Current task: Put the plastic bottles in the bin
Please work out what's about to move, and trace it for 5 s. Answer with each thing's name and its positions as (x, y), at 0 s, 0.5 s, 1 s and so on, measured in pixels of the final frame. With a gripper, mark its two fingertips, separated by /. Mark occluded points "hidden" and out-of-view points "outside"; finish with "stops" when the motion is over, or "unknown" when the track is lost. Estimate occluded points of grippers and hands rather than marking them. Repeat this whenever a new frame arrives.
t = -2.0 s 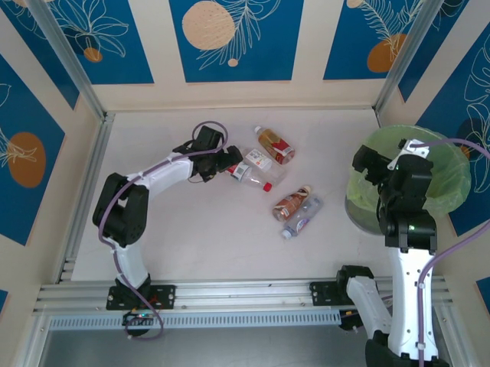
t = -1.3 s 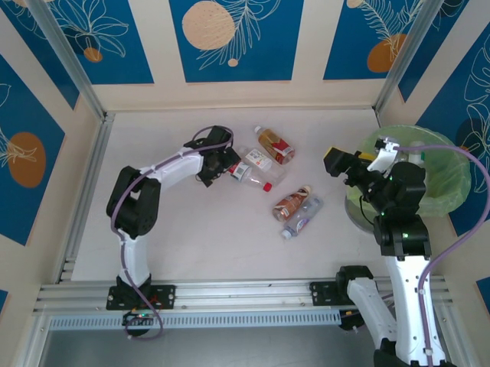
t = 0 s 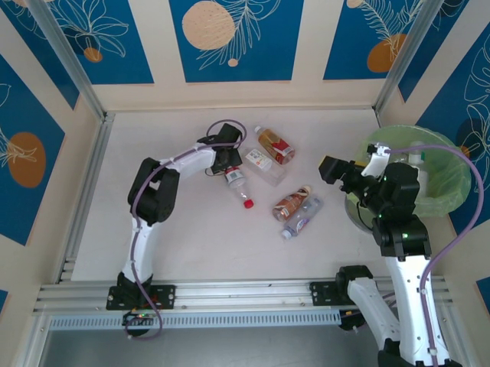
clear bottle with red label and red cap: (235, 179) (234, 180) (235, 178) (241, 175) (247, 172) (248, 171) (249, 170) (251, 169) (252, 168) (258, 166) (270, 163)
robot's left gripper: (221, 167)/(235, 162) (222, 168)/(235, 165) (227, 164)/(240, 161) (234, 160)/(246, 156) (247, 153)/(257, 149) (251, 152)/(260, 149) (252, 151)/(261, 148) (249, 153)/(265, 146) (251, 147)/(264, 138) (237, 135)/(250, 127) (204, 140)/(224, 130)
robot's right gripper: (325, 157)/(350, 162) (288, 174)/(311, 169) (252, 184)/(274, 179) (256, 185)/(278, 188) (248, 184)/(268, 190) (239, 174)/(258, 179) (240, 175)/(253, 178) (240, 177)/(252, 179) (243, 175)/(254, 177) (247, 178)/(258, 179) (258, 174)/(270, 174)

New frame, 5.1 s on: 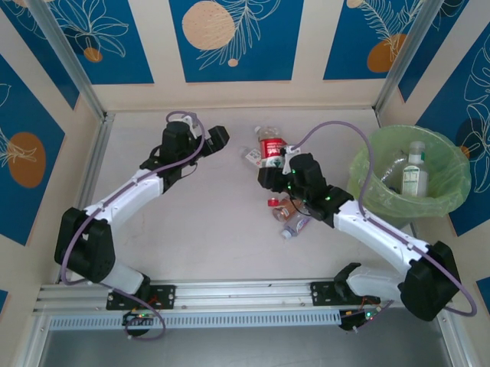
clear bottle with red label and red cap: (272, 162) (328, 139) (394, 125) (436, 131) (387, 168) (395, 177) stops
robot's left gripper: (205, 143)/(224, 133) (222, 146)/(239, 138) (225, 148)/(242, 141) (224, 149)/(242, 142) (225, 151)/(243, 143) (227, 150)/(245, 142) (230, 153)/(248, 146) (227, 155)/(246, 147) (226, 155)/(245, 148) (227, 158)/(246, 151) (228, 158)/(247, 152)
robot's right gripper: (262, 171)/(274, 170) (311, 142)/(324, 143) (372, 127)/(385, 134) (412, 132)/(425, 143) (392, 137)/(418, 155) (390, 139)/(416, 158) (361, 130)/(388, 143) (300, 143)/(329, 147) (289, 186)/(317, 197) (295, 210)/(318, 225) (299, 211)/(314, 225)

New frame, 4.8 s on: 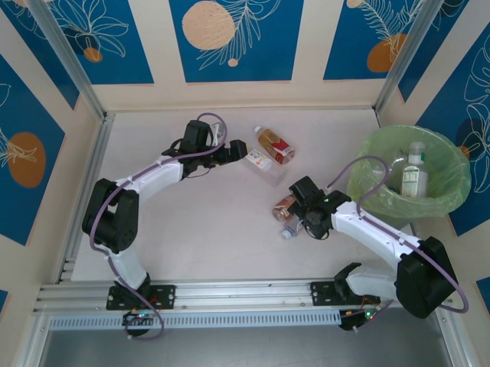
clear bottle with purple label: (303, 216) (304, 218) (305, 219) (306, 220) (305, 216) (299, 205) (296, 187) (296, 165) (309, 146) (344, 133) (403, 125)
robot's left gripper: (228, 158)/(247, 152) (228, 158)/(247, 152) (228, 159)/(247, 153) (228, 159)/(247, 153) (228, 159)/(247, 153) (228, 160)/(247, 153) (229, 161)/(248, 154) (232, 160)/(250, 153) (239, 160)/(261, 158) (228, 157)/(251, 154) (227, 156)/(250, 153)
robot's right gripper: (298, 211)/(316, 226) (297, 211)/(311, 224) (299, 217)/(311, 228) (299, 218)/(309, 227) (300, 214)/(310, 222) (294, 204)/(304, 209) (283, 193)/(293, 196) (284, 163)/(294, 163) (294, 143)/(305, 143) (330, 132)/(342, 133) (389, 124)/(403, 130)

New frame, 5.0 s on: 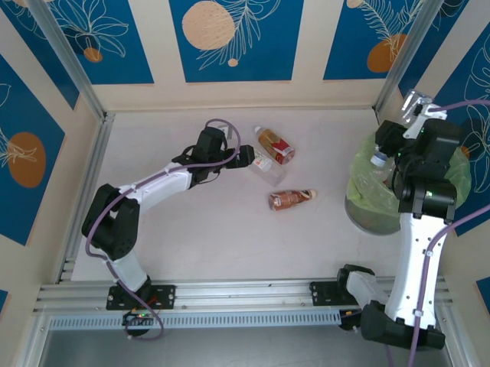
clear bottle with purple label: (403, 125) (414, 139) (411, 148) (403, 159) (396, 170) (394, 170) hidden (395, 169) stops
clear square bottle with white label: (263, 165) (263, 165) (263, 165) (263, 165) (263, 165) (263, 165) (263, 165) (263, 165) (263, 166) (261, 168) (253, 171)
robot's left gripper: (227, 156)/(250, 153) (229, 157)/(252, 156) (230, 158)/(253, 157) (230, 159)/(253, 158) (231, 161)/(254, 160) (233, 163)/(255, 160) (230, 163)/(253, 158) (233, 166)/(258, 158) (247, 172)/(269, 161) (248, 173)/(270, 165) (237, 180)/(259, 180)
robot's right gripper: (388, 124)/(402, 130) (409, 137)/(421, 145) (398, 144)/(414, 155) (392, 139)/(418, 157) (390, 135)/(418, 154) (349, 133)/(377, 142) (310, 138)/(337, 140) (298, 146)/(326, 149) (305, 149)/(333, 153) stops

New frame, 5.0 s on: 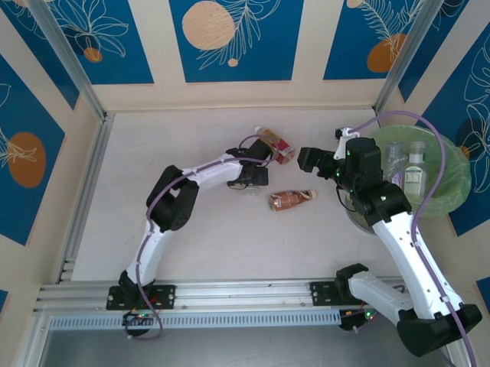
clear square bottle with white label: (253, 171) (250, 171) (250, 170) (259, 160) (269, 155) (275, 156) (276, 156) (277, 157) (280, 157) (287, 154) (308, 146)
robot's left gripper: (237, 180)/(260, 180) (236, 184)/(256, 186) (238, 184)/(254, 187) (246, 172)/(262, 176) (258, 169)/(272, 175) (264, 169)/(277, 176) (265, 168)/(279, 176) (266, 168)/(279, 176) (265, 165)/(285, 178) (256, 162)/(277, 175) (223, 154)/(250, 155)
robot's right gripper: (304, 151)/(333, 155) (303, 152)/(331, 156) (299, 152)/(326, 157) (291, 151)/(314, 160) (278, 150)/(300, 159) (270, 136)/(287, 145) (270, 137)/(281, 142) (270, 137)/(281, 141) (275, 137)/(285, 141) (283, 134)/(294, 138) (304, 134)/(315, 137)

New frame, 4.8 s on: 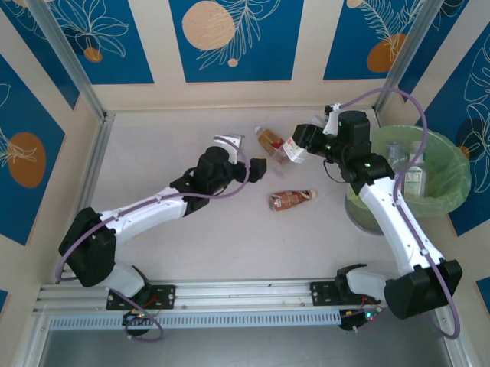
clear square bottle with white label: (295, 148) (335, 140) (389, 137) (424, 148) hidden hidden hidden hidden (416, 184) stops
white-capped bottle with green and white label: (414, 173) hidden (414, 173) hidden hidden hidden hidden hidden hidden hidden (410, 183)
robot's left gripper: (237, 153)/(263, 159) (220, 158)/(247, 157) (221, 157)/(248, 156) (226, 154)/(250, 150) (234, 152)/(255, 147) (236, 153)/(258, 148) (235, 158)/(258, 154) (243, 162)/(264, 165) (264, 185)/(280, 201) (271, 194)/(283, 211) (276, 201)/(286, 214)
robot's right gripper: (295, 131)/(306, 134) (321, 131)/(334, 133) (390, 108)/(407, 114) (443, 126)/(464, 134) (452, 150)/(469, 159) (418, 155)/(450, 168) (396, 144)/(432, 159) (365, 136)/(397, 150) (341, 141)/(369, 154) (341, 141)/(368, 154) (327, 146)/(352, 156)

